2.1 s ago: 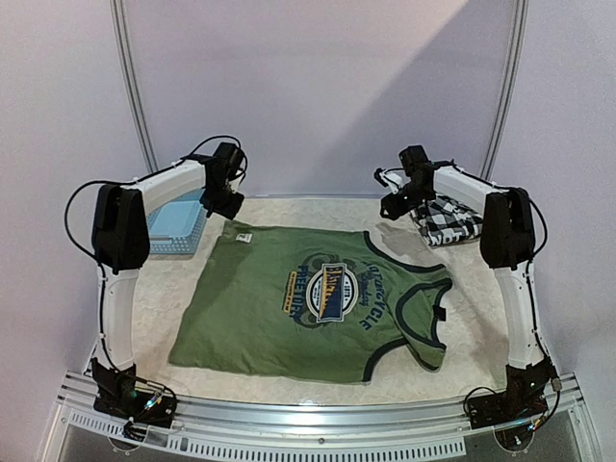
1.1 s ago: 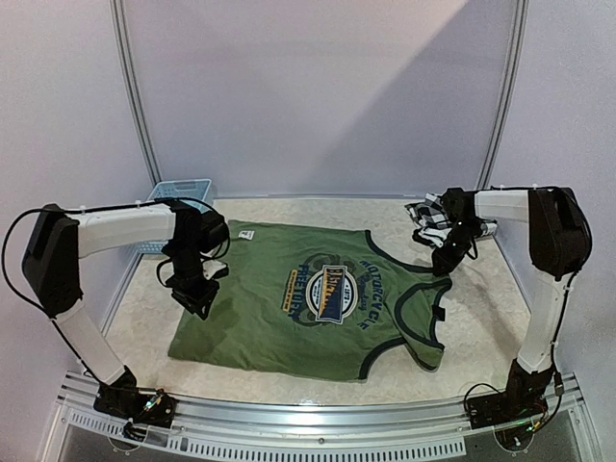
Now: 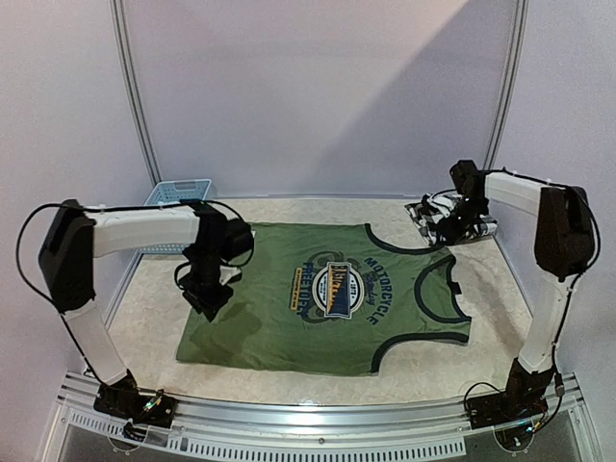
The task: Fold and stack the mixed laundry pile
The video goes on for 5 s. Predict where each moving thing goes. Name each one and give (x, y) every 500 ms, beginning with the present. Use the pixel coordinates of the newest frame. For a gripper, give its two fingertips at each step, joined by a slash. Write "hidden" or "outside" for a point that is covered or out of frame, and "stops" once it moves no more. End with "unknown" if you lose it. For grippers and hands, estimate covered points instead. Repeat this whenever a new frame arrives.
green printed tank top: (314, 298) (314, 298) (314, 298) (315, 299) (318, 299) (321, 299) (321, 299) (321, 299) (321, 300) (324, 301) (326, 303)
robot's left gripper: (200, 314)/(210, 322) (192, 252)/(225, 268) (209, 317)/(227, 325) (200, 347)/(218, 354) (211, 340)/(232, 350) (207, 293)/(229, 311) (203, 302)/(220, 325) (191, 302)/(213, 320) (195, 294)/(215, 315) (202, 334)/(216, 357) (200, 364)/(208, 388)
robot's right gripper: (439, 242)/(447, 235) (433, 266)/(438, 256) (442, 321)/(442, 318) (453, 334)/(453, 331) (458, 324)/(459, 321) (443, 293)/(444, 280) (387, 367)/(381, 355) (378, 371)/(373, 359) (387, 375)/(382, 362) (391, 366)/(390, 363) (398, 369)/(397, 367)

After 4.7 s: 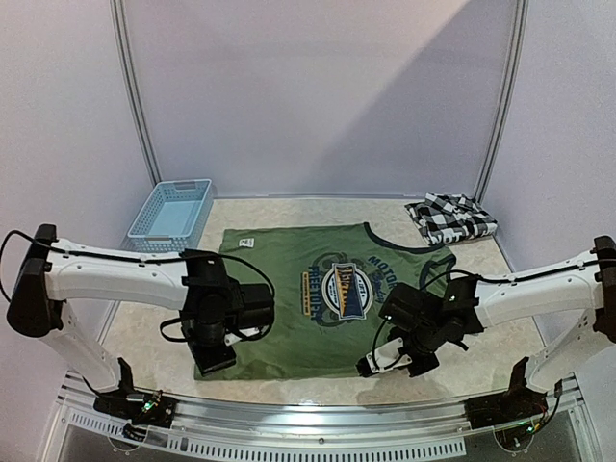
green printed tank top: (325, 302) (327, 304) (327, 304) (327, 304) (327, 304) (327, 304) (327, 304) (327, 304) (331, 299) (334, 291) (334, 289)
robot's left gripper: (201, 349)/(213, 374) (201, 372)/(208, 394) (199, 376)/(204, 392) (199, 376)/(203, 392) (205, 353)/(216, 366) (198, 373)/(211, 385) (205, 380)/(216, 390) (210, 381)/(210, 381) (213, 360)/(213, 360) (210, 334)/(210, 334) (212, 324)/(212, 324)
robot's right gripper: (395, 366)/(394, 364) (397, 369)/(397, 367) (397, 370)/(396, 368) (397, 370)/(396, 368) (397, 370)/(397, 368) (397, 370)/(396, 368) (397, 371)/(396, 369) (397, 370)/(396, 368) (401, 348)/(401, 346) (400, 326)/(400, 324) (394, 312)/(394, 310)

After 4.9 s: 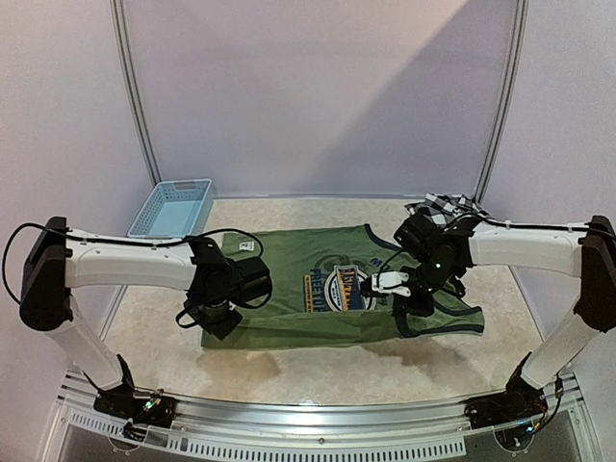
robot's left gripper: (212, 325)/(212, 325) (220, 312)/(220, 312) (222, 304)/(222, 304) (222, 303)/(222, 303) (214, 299)/(214, 299) (219, 298)/(219, 298) (216, 296)/(216, 296) (216, 294)/(216, 294) (217, 284)/(219, 285) (205, 259)/(218, 268) (226, 301)/(240, 308)
robot's right gripper: (395, 314)/(395, 312) (390, 303)/(390, 301) (388, 298)/(388, 297) (387, 298)/(388, 297) (383, 289)/(383, 288) (381, 293)/(381, 292) (380, 291)/(380, 290) (377, 285)/(378, 283) (379, 285)/(380, 283) (386, 276)/(391, 266) (462, 314)/(465, 305)

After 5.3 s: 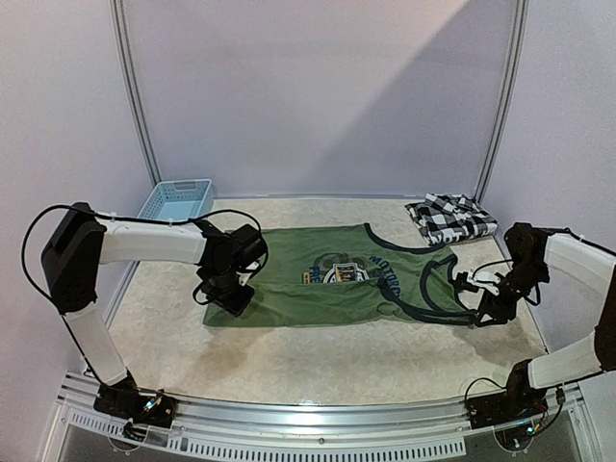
green printed tank top: (332, 279) (332, 279) (331, 278) (331, 279) (331, 279) (331, 279) (331, 279) (328, 283) (324, 289) (322, 294) (321, 294)
robot's left gripper: (228, 306)/(241, 313) (225, 308)/(237, 317) (220, 309)/(231, 318) (219, 308)/(229, 318) (227, 266)/(242, 279) (231, 286)/(246, 297) (225, 300)/(239, 310) (220, 308)/(234, 317) (211, 327)/(227, 334) (207, 330)/(222, 338) (205, 330)/(220, 339)
robot's right gripper: (477, 324)/(479, 311) (473, 324)/(474, 316) (479, 298)/(479, 297) (476, 312)/(476, 311) (483, 281)/(487, 277) (464, 293)/(464, 292) (467, 309)/(467, 308) (466, 313)/(467, 312) (468, 324)/(469, 323) (469, 307)/(473, 299) (474, 317)/(480, 307)

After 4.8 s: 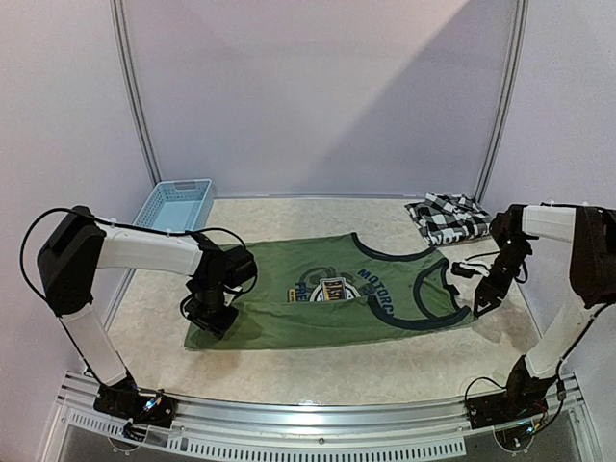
green printed tank top: (321, 294) (321, 294) (322, 302) (326, 308) stops
robot's left gripper: (205, 330)/(220, 339) (204, 330)/(219, 339) (199, 341)/(214, 349) (189, 352)/(204, 361) (198, 257)/(222, 264) (208, 241)/(228, 244) (215, 241)/(235, 242) (214, 237)/(234, 238) (219, 246)/(238, 245) (216, 249)/(233, 246) (209, 248)/(224, 246)
robot's right gripper: (476, 314)/(481, 304) (472, 318)/(474, 315) (478, 333)/(479, 332) (482, 347)/(483, 347) (480, 268)/(487, 259) (412, 239)/(417, 230) (361, 241)/(371, 234) (356, 247)/(364, 244) (359, 249)/(360, 248) stops

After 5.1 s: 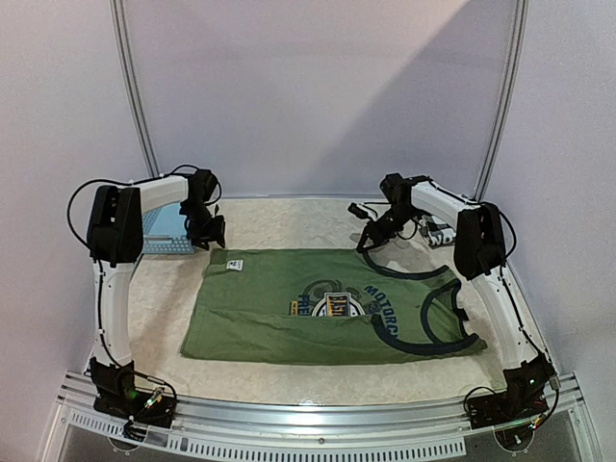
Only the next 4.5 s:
robot's left gripper: (209, 248)/(224, 246) (215, 250)/(223, 249) (219, 250)/(219, 250) (215, 232)/(215, 232) (212, 244)/(212, 244) (208, 263)/(208, 263) (207, 282)/(207, 282) (203, 289)/(204, 289) (200, 292)/(204, 292) (192, 275)/(201, 275)
robot's right gripper: (359, 251)/(359, 251) (359, 251)/(359, 251) (359, 251)/(360, 251) (364, 240)/(365, 240) (367, 247)/(368, 247) (371, 269)/(371, 268) (373, 293)/(373, 293) (373, 301)/(373, 301) (373, 309)/(375, 305) (386, 286)/(390, 279)

